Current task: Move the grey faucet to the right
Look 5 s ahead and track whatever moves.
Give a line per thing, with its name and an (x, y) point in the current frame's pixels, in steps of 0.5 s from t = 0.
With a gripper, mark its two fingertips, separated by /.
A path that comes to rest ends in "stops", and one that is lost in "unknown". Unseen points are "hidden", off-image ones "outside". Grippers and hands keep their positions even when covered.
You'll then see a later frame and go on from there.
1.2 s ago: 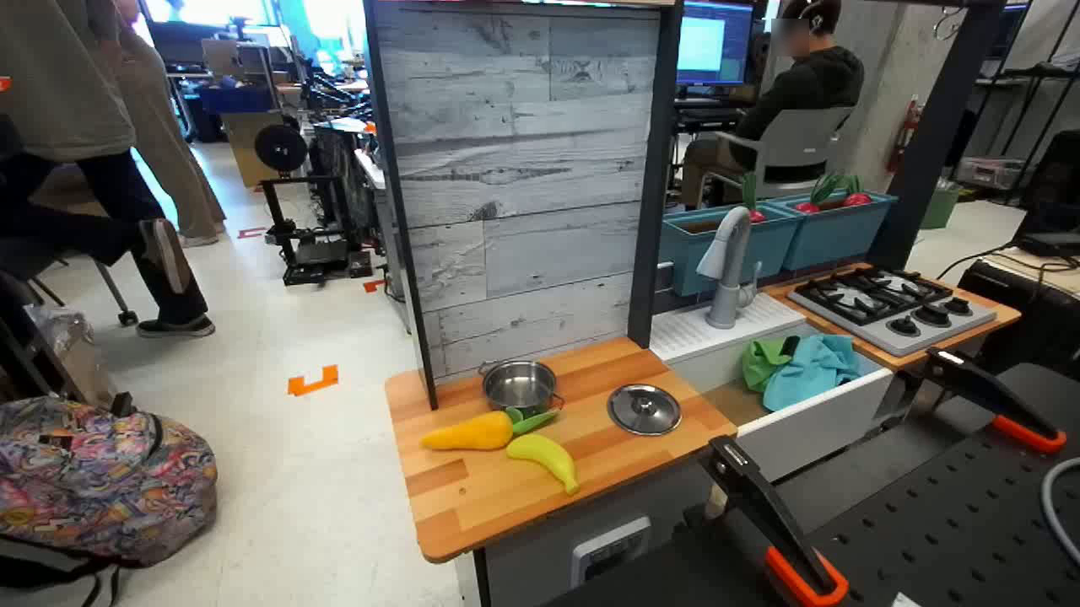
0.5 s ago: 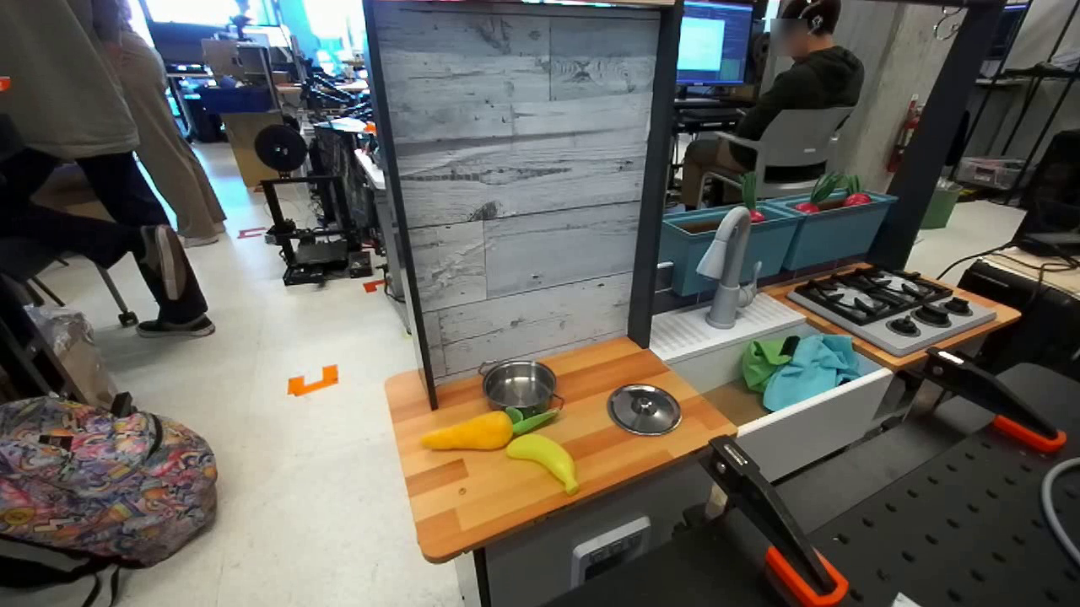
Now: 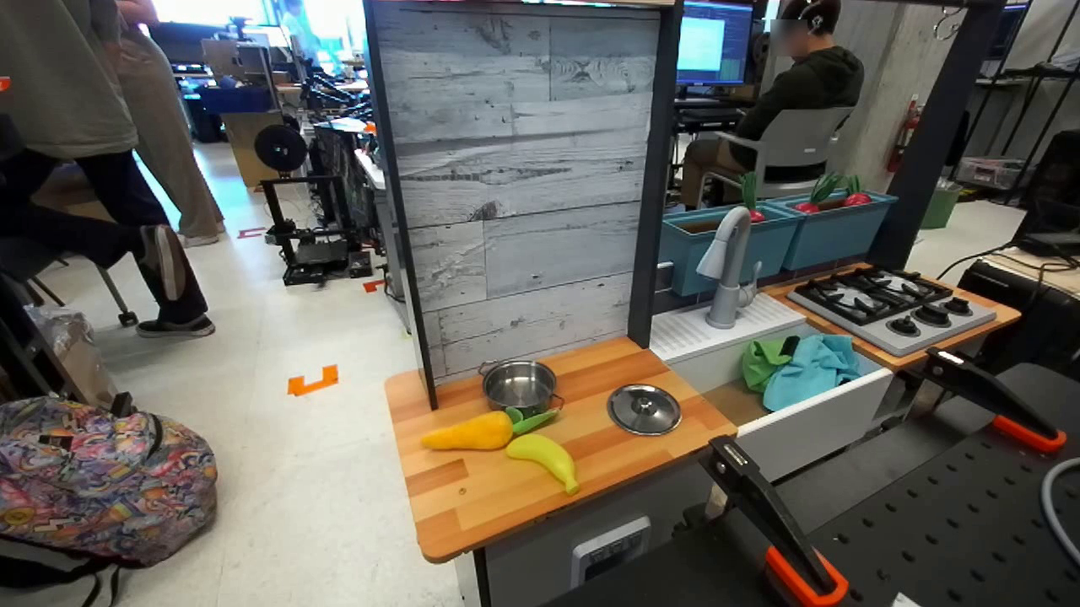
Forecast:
gripper: outside outside outside outside outside outside (855, 87)/(752, 77) (811, 143)/(729, 127) (797, 181)/(726, 164) (772, 206)/(710, 188) (775, 233)/(714, 217)

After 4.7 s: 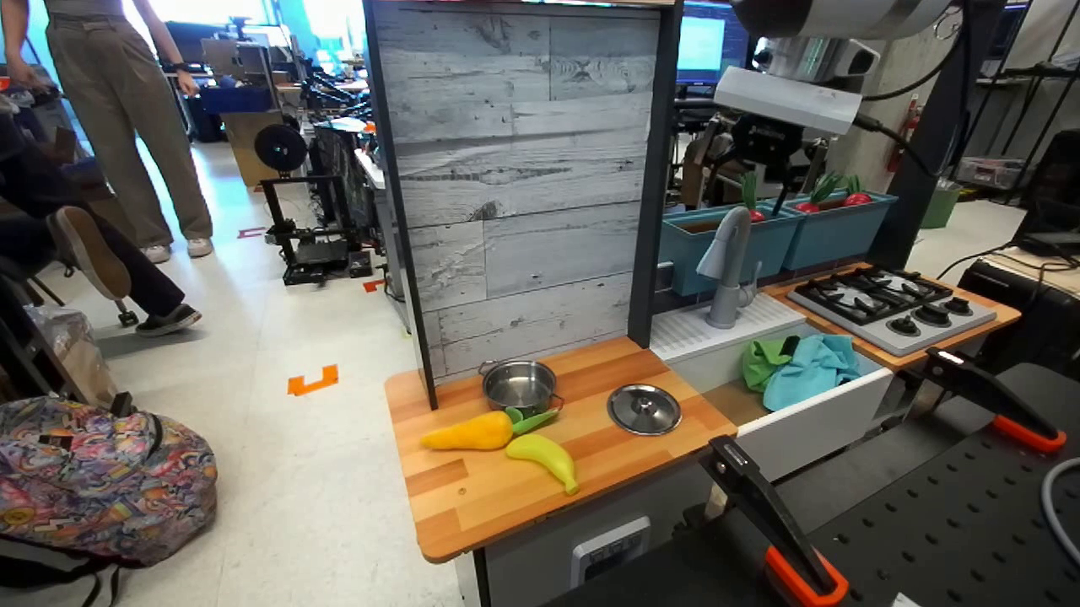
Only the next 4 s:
grey toy faucet: (724, 256) (724, 256) (727, 258) (727, 258) (735, 262) (742, 264) stops
gripper: (772, 213)/(711, 196) (773, 240)/(714, 226) (745, 242)/(721, 236) (740, 239)/(725, 236) (750, 242)/(735, 240) (772, 243)/(757, 242) (782, 243)/(768, 243) (794, 241)/(774, 242) (883, 204)/(828, 209)

